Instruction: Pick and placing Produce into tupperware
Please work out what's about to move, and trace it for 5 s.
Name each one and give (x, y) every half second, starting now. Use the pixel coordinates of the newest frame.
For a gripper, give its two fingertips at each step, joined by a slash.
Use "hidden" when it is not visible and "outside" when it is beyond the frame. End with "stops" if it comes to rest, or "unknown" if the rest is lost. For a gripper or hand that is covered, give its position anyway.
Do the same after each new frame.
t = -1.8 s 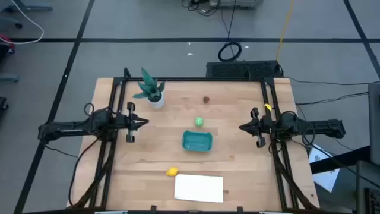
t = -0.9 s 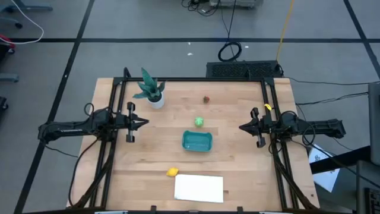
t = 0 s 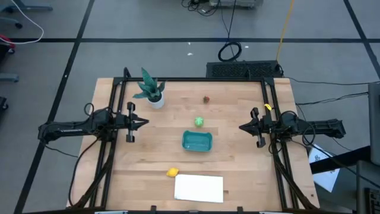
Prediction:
robot's right gripper: (239, 128)/(239, 128) (239, 128)/(239, 128) (239, 128)/(239, 128) (239, 128)/(239, 128) (239, 128)/(239, 128) (239, 128)/(239, 128) (239, 128)/(239, 128) (239, 128)/(239, 128) (239, 128)/(239, 128) (237, 124)/(237, 122) (234, 124)/(234, 119)

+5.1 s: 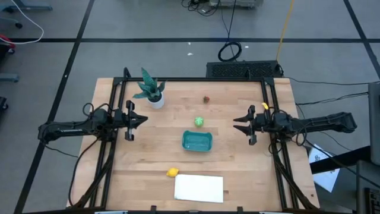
robot's right gripper: (234, 124)/(234, 120) (234, 122)/(234, 122) (234, 118)/(234, 118) (226, 106)/(226, 106) (215, 97)/(215, 97) (208, 98)/(208, 98) (209, 93)/(209, 93) (208, 92)/(208, 92) (201, 91)/(201, 91) (199, 95)/(199, 95) (200, 105)/(200, 105)

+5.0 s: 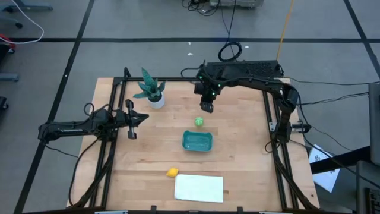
robot's right gripper: (200, 105)/(200, 105) (199, 111)/(199, 111) (201, 112)/(201, 112) (197, 112)/(197, 112) (198, 116)/(198, 114) (198, 120)/(197, 113) (199, 123)/(199, 113) stops

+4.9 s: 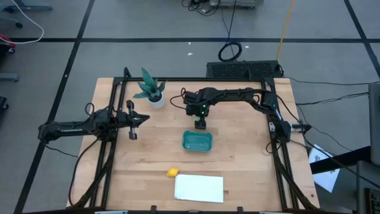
robot's right gripper: (198, 126)/(199, 116) (197, 125)/(199, 116) (197, 125)/(199, 116) (197, 124)/(198, 117) (198, 124)/(199, 117) (199, 126)/(200, 117) (199, 127)/(199, 118) (197, 127)/(197, 116) (199, 121)/(193, 110) (204, 118)/(193, 112) (204, 116)/(192, 114)

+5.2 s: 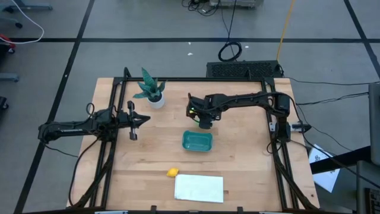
green round vegetable: (199, 122) (199, 122) (199, 122) (199, 122) (199, 122) (199, 122) (199, 122) hidden hidden (191, 119) (191, 120)
robot's right gripper: (204, 116)/(193, 114) (203, 118)/(192, 118) (204, 121)/(193, 121) (203, 123)/(192, 123) (203, 123)/(193, 123) (202, 124)/(194, 124) (200, 123)/(194, 122) (197, 122)/(192, 120) (196, 117)/(190, 115) (190, 121)/(186, 116) (190, 123)/(186, 117)

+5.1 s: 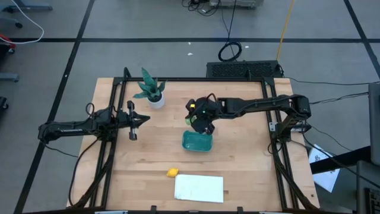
green round vegetable: (191, 120) (189, 124) (190, 125) (191, 127) (193, 128) (194, 127) (195, 127) (198, 126) (202, 126) (203, 127) (203, 129)
robot's right gripper: (190, 123)/(186, 118) (187, 129)/(184, 122) (187, 127)/(183, 120) (190, 129)/(186, 123) (193, 133)/(189, 126) (192, 132)/(189, 126) (193, 127)/(192, 120) (196, 131)/(195, 124) (199, 128)/(199, 122) (200, 133)/(200, 127) (199, 135)/(199, 128)

